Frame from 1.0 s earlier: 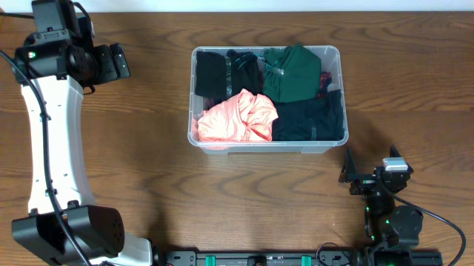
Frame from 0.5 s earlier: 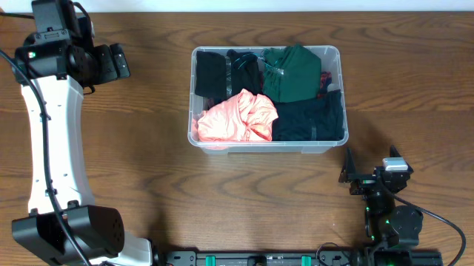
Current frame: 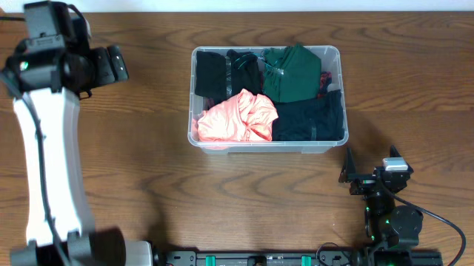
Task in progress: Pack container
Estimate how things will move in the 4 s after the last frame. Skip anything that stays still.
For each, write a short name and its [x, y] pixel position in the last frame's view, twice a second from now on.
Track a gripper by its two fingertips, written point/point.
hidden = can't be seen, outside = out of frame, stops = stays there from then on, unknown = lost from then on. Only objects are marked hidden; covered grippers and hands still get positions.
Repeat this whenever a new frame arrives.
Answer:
robot's left gripper: [76, 73]/[119, 63] [92, 53]/[147, 57] [134, 113]/[178, 123] [141, 138]/[181, 145] [134, 148]/[173, 149] stops

